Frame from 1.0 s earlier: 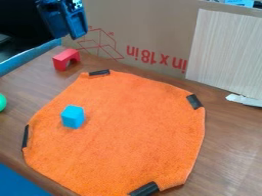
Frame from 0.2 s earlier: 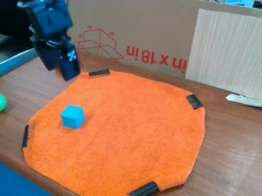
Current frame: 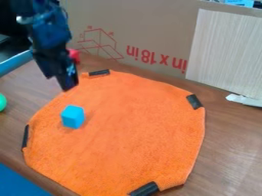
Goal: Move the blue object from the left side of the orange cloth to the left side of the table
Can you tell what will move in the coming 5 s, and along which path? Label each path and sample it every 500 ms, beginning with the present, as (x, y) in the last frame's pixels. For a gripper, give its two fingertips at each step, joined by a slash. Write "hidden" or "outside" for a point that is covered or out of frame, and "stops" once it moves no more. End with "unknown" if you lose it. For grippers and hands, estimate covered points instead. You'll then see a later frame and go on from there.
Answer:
blue cube: (73, 117) (73, 117) (73, 117) (73, 117) (73, 117) (73, 115) (69, 103) (55, 81) (34, 74) (26, 71) (29, 78)
black robot gripper: (52, 77)/(70, 89) (57, 93)/(77, 106) (56, 101)/(78, 112) (58, 106)/(80, 116) (60, 110)/(82, 119) (62, 111)/(82, 119) (59, 100)/(79, 107) (45, 80)/(67, 85) (23, 75)/(44, 77) (14, 74)/(35, 72) (12, 79)/(35, 76)

